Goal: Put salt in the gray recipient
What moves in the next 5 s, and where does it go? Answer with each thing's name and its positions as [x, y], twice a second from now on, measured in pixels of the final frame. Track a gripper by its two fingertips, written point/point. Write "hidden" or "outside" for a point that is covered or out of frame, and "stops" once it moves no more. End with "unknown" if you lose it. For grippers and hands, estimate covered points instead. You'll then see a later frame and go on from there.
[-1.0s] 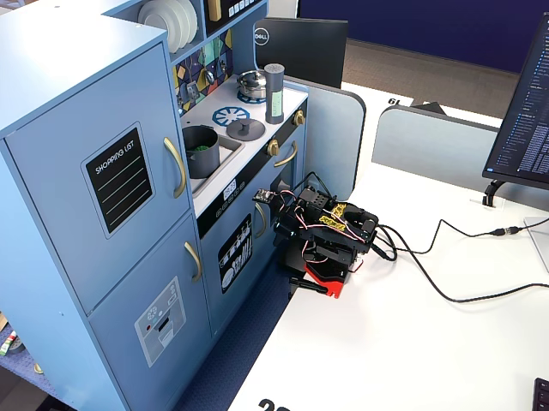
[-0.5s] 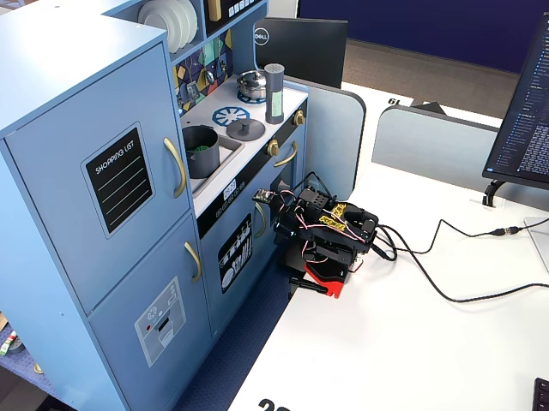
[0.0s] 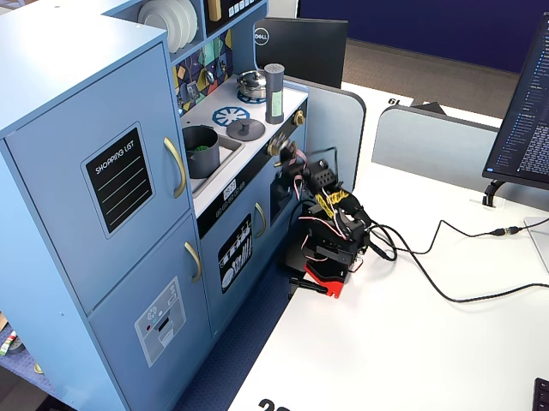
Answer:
gray salt shaker: [274, 94] [274, 94] [274, 94] [274, 94] [267, 79] [232, 91] [207, 104] [193, 101] [188, 106] [198, 105] [224, 85]
black robot gripper: [275, 190]/[280, 193] [278, 117]/[289, 122] [261, 102]/[287, 103] [250, 96]/[281, 93] [253, 74]/[274, 80] [225, 74]/[238, 92] [199, 86]/[203, 110] [192, 84]/[186, 113] [186, 89]/[181, 117] [192, 88]/[194, 111] [217, 73]/[228, 89]

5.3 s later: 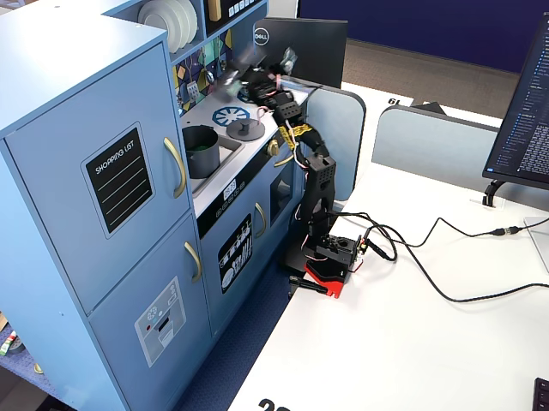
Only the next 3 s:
gray salt shaker: [240, 73] [265, 84] [271, 85] [273, 89] stops
black robot gripper: [232, 64]/[249, 76] [251, 80]/[272, 81] [257, 80]/[277, 82] [260, 84]/[280, 86] [255, 89]/[282, 91] [262, 123]/[283, 128] [276, 168]/[285, 177]

